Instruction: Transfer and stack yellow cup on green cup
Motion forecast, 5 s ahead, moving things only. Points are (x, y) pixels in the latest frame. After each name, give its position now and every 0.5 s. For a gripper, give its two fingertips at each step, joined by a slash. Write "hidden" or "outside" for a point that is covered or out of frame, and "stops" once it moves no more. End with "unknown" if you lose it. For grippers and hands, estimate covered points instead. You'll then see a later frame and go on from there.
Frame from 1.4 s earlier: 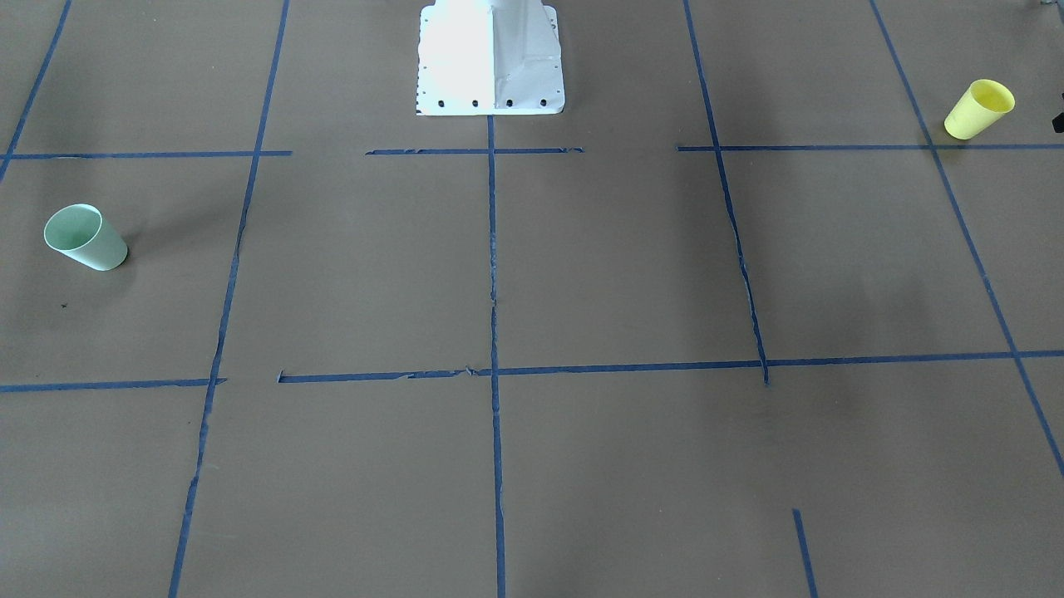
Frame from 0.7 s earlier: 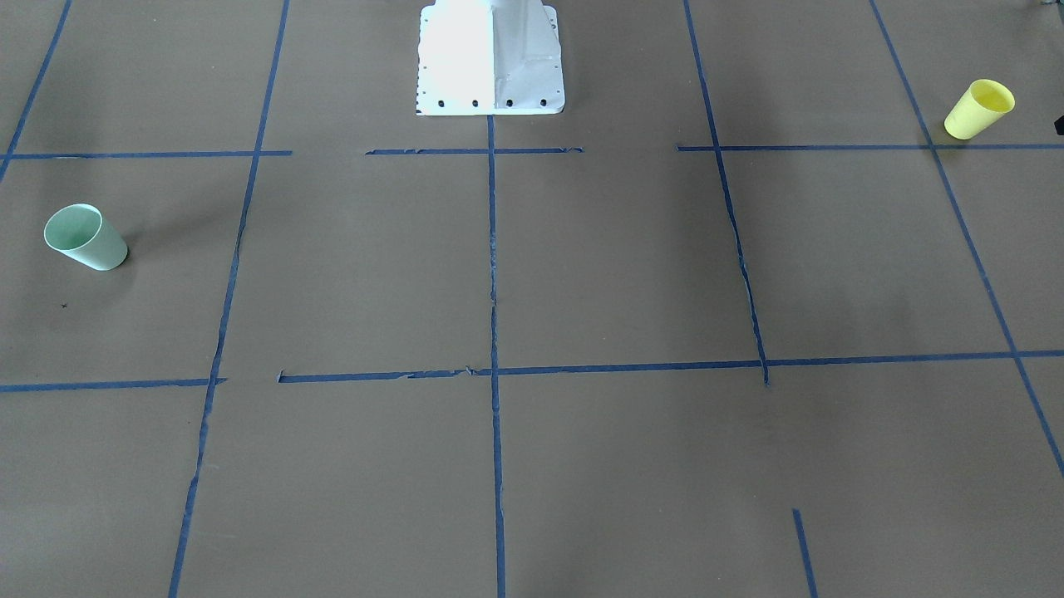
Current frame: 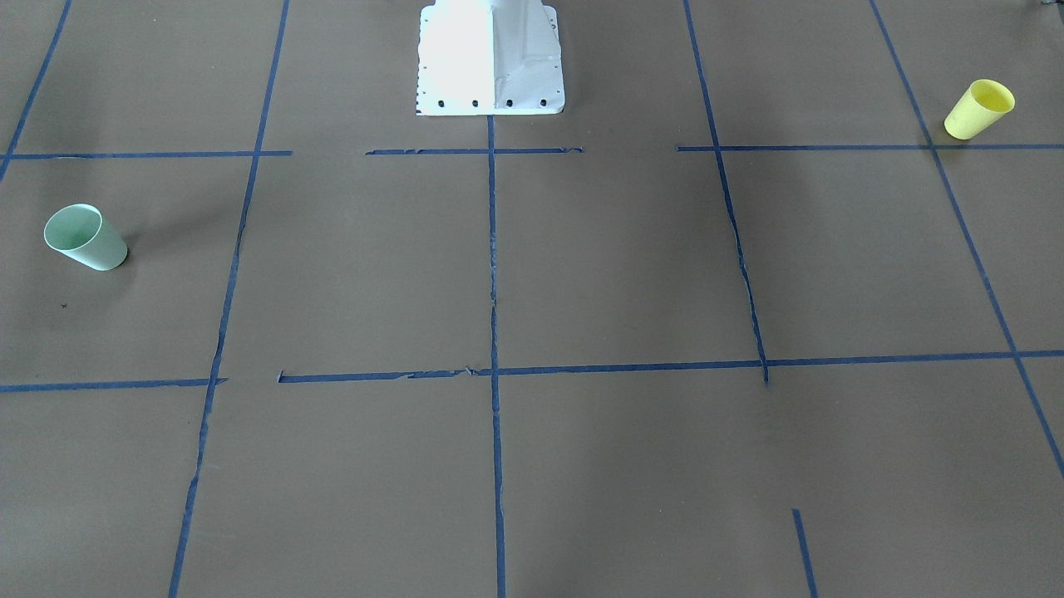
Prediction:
robot's left gripper: outside (1046, 153)/(980, 172) (976, 115)/(932, 154) (946, 64)/(932, 113) (941, 50)/(953, 91) (942, 63)/(958, 98) (941, 75)/(952, 111) (936, 86)/(943, 122) (952, 89)/(957, 125) (968, 96)/(973, 132) (982, 100)/(986, 135)

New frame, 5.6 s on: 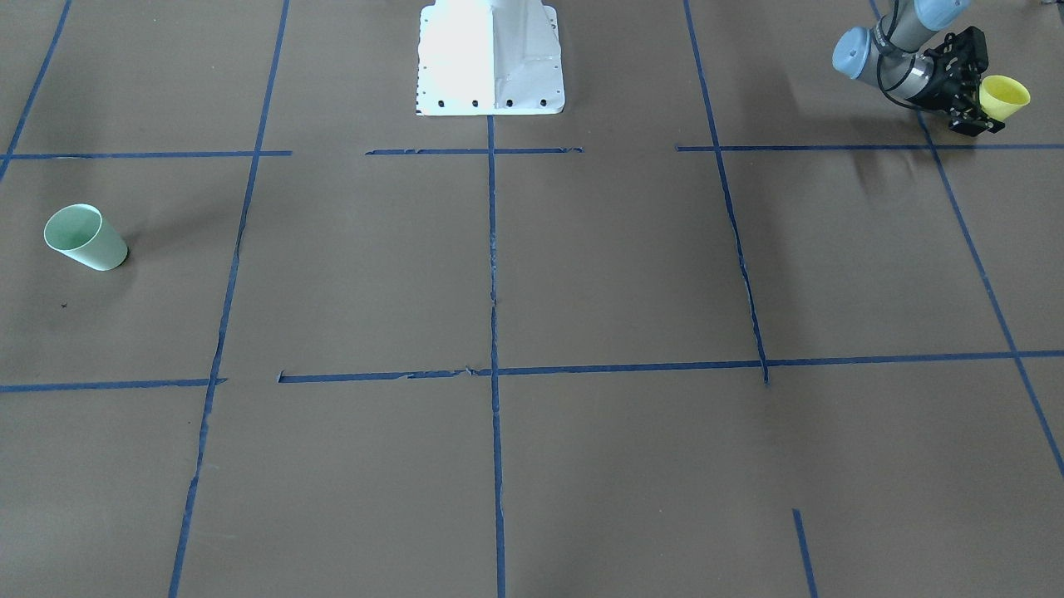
yellow cup: (992, 103) (1023, 101) hidden hidden hidden hidden hidden (756, 377) (658, 359) (548, 338) (493, 326)
robot's left gripper: (999, 102)/(1003, 129) (1037, 95)/(1040, 123) outside outside outside outside (986, 439)/(913, 436) (761, 417)/(694, 412) (638, 400)/(575, 401) (550, 375)/(491, 377) (520, 360)/(463, 362)
robot's right gripper: outside outside outside outside outside outside outside outside outside (130, 238)/(50, 245) (270, 244)/(185, 245)

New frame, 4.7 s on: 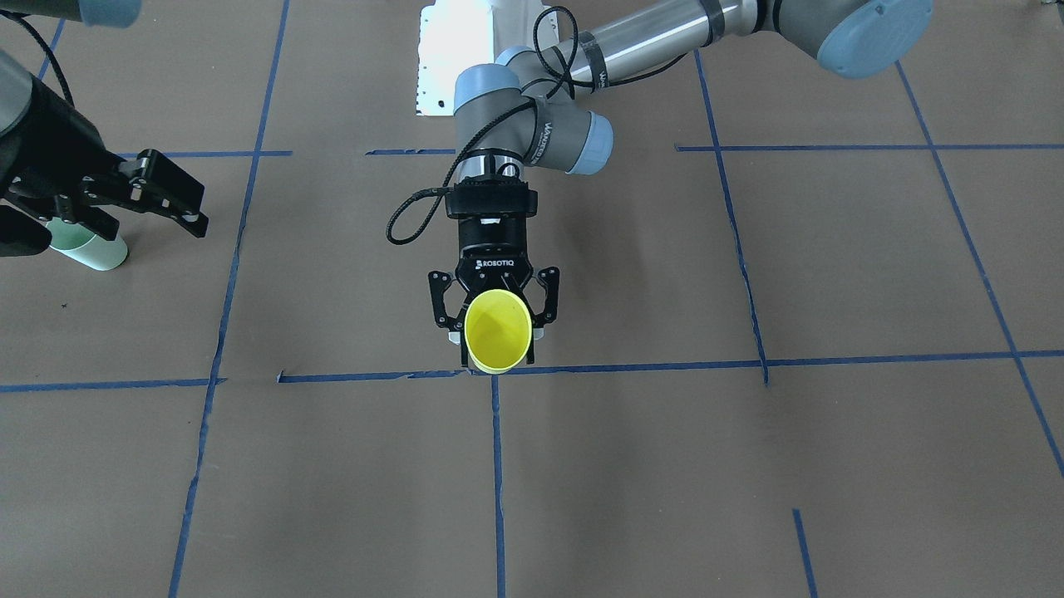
yellow cup: (497, 329) (489, 324) (484, 321) (484, 321) (484, 321) (484, 321) (484, 321) (484, 318) (479, 319) (453, 336) (426, 353)
robot's left gripper: (529, 366)/(471, 368) (516, 357)/(460, 359) (512, 354)/(456, 356) (511, 353)/(455, 355) (511, 353)/(455, 354) (510, 353)/(454, 354) (510, 352)/(454, 354) (514, 353)/(456, 354) (528, 347)/(452, 350) (543, 350)/(469, 354) (560, 341)/(482, 341)
robot's right gripper: (190, 228)/(108, 232) (349, 274)/(261, 272) (476, 319)/(382, 312) (487, 316)/(404, 316) (475, 319)/(400, 322) (465, 317)/(414, 320) (460, 317)/(423, 318) (446, 318)/(439, 318) (445, 317)/(441, 317) (440, 315)/(435, 315) (388, 339)/(384, 339)

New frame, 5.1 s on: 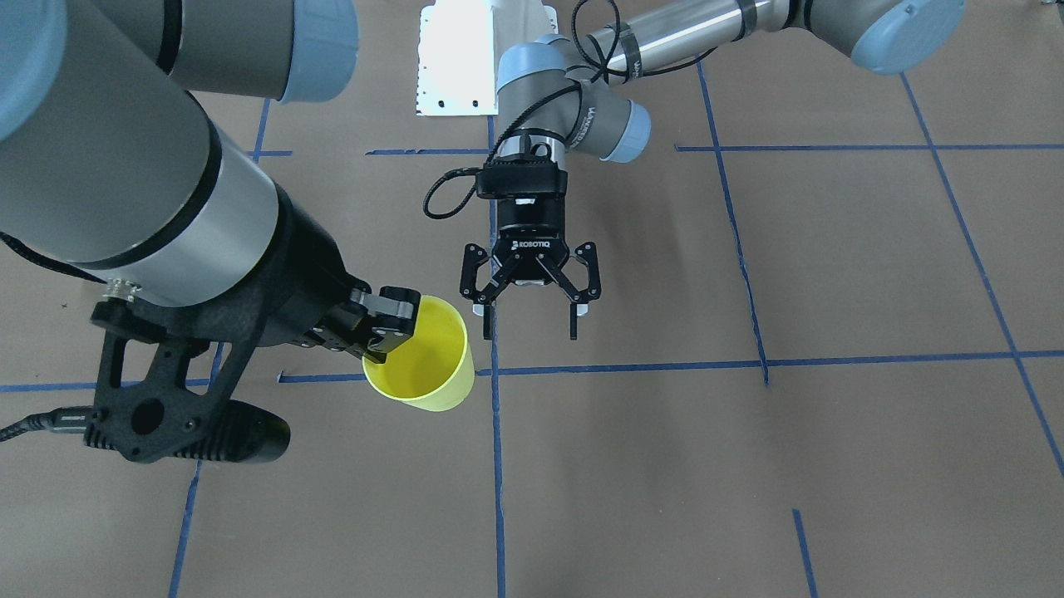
yellow cup: (422, 355) (307, 313) (192, 271) (77, 229) (62, 221) (52, 214) (50, 212) (69, 224) (79, 230) stops
robot's left gripper: (569, 342)/(490, 342) (647, 387)/(559, 379) (737, 419)/(651, 407) (784, 394)/(708, 383) (792, 366)/(722, 356) (793, 365)/(724, 355) (791, 364)/(722, 354) (791, 363)/(721, 353) (790, 362)/(720, 351) (800, 362)/(730, 351) (881, 362)/(805, 343)
robot's right gripper: (378, 342)/(374, 342) (263, 335)/(259, 335) (120, 297)/(117, 297) (43, 235)/(40, 236) (7, 206)/(4, 206) (3, 205)/(0, 206) (11, 210)/(8, 211) (17, 211)/(12, 212) (40, 205)/outside outside outside

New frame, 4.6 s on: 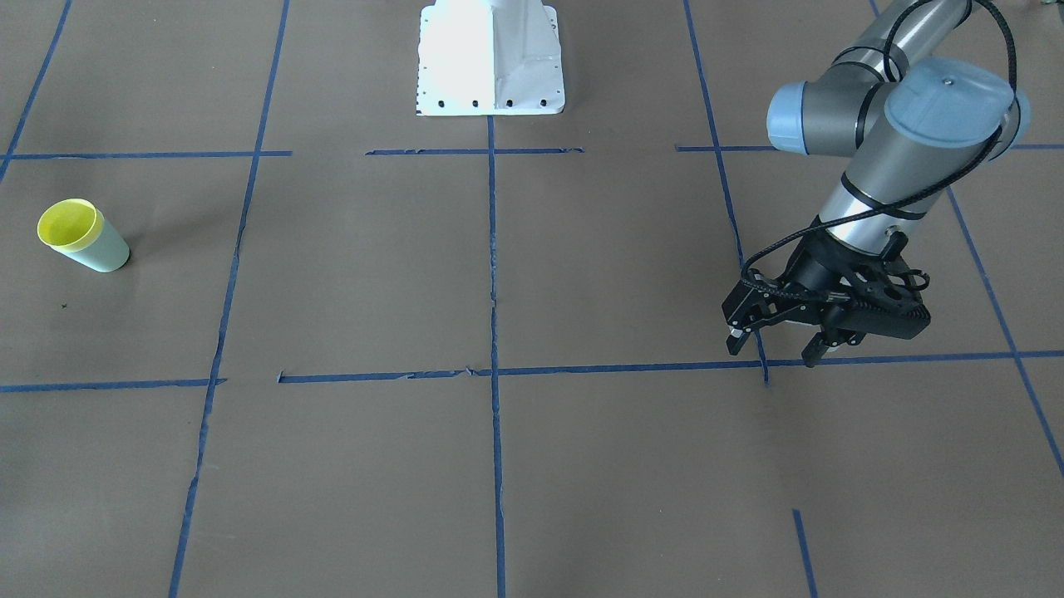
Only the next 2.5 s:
robot's left gripper: (803, 362)/(734, 350) (901, 360)/(825, 341) outside/(1006, 291) outside outside outside

